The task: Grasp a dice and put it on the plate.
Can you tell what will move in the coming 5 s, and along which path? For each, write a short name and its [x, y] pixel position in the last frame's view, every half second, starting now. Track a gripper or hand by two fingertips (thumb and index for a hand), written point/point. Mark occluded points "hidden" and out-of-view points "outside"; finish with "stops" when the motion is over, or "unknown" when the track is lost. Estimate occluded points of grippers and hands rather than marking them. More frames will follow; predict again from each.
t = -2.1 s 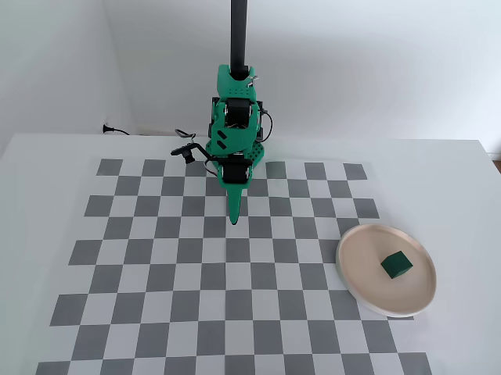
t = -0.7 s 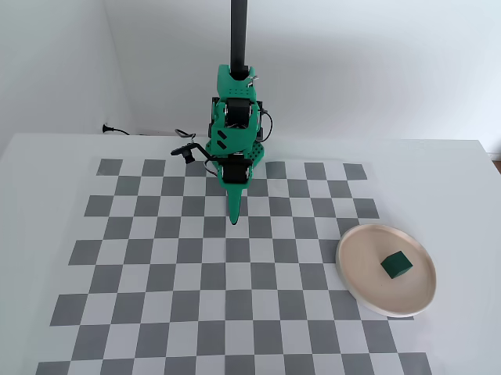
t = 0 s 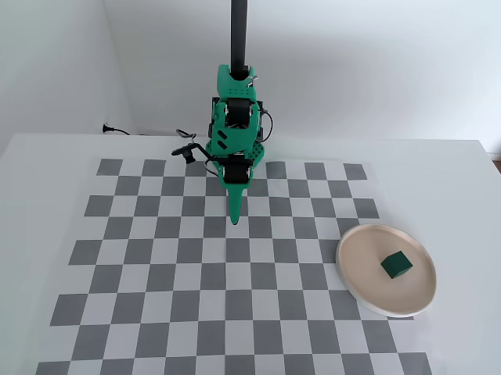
dark green cube dice: [397, 265] [397, 265] [397, 265] [397, 265] [397, 265] [397, 265] [394, 265] [381, 263] [371, 262] hidden [242, 302]
human hand: outside outside outside outside outside outside outside outside [351, 275]/[332, 252] [251, 305]/[226, 291] outside
gripper: [232, 225]/[232, 225] [232, 226]/[232, 226] [215, 225]/[215, 225] [227, 227]/[227, 227] [228, 228]/[228, 228] [230, 229]/[234, 229] [233, 226]/[233, 226] [239, 222]/[239, 222] [241, 223]/[241, 223] [239, 225]/[239, 225] [243, 223]/[243, 223]

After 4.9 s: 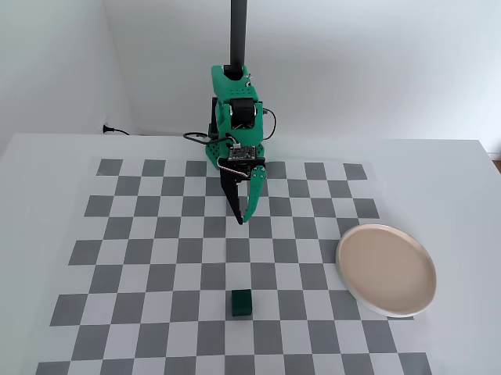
dark green cube dice: [242, 302] [242, 302] [242, 302] [242, 302] [242, 302] [242, 302] [242, 302] [246, 304] [250, 307] [254, 309] [296, 286]
gripper: [242, 225]/[242, 225] [240, 227]/[240, 227] [247, 228]/[247, 228] [245, 237]/[245, 237] [231, 257]/[253, 258] [223, 285]/[268, 291] [227, 294]/[272, 298] [228, 305]/[270, 310] [228, 309]/[243, 311] [245, 316]/[261, 317] [295, 308]/[312, 306]

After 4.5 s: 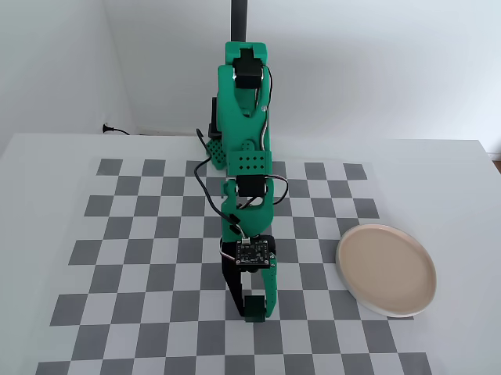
dark green cube dice: [254, 309] [296, 286] [337, 264] [367, 248] [378, 245] [382, 244] [393, 252] [398, 253] stops
gripper: [245, 316]/[261, 317] [295, 308]/[312, 306] [342, 282]/[357, 276] [363, 251]/[375, 244] [374, 252]/[385, 244] [379, 255]/[390, 247] [378, 256]/[394, 246] [373, 257]/[384, 250] [338, 258]/[338, 258] [298, 245]/[298, 245] [265, 241]/[265, 241]

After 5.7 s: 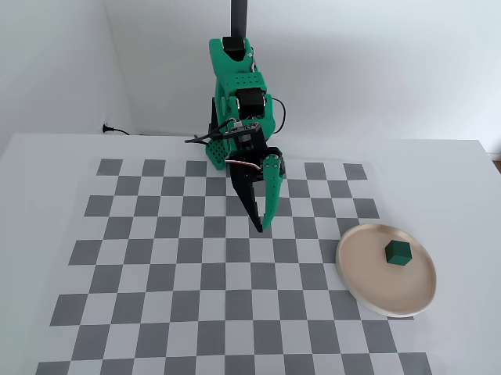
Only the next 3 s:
gripper: [263, 232]/[263, 232] [259, 227]/[259, 227] [251, 224]/[251, 224] [245, 229]/[245, 229] [228, 225]/[228, 225] stops

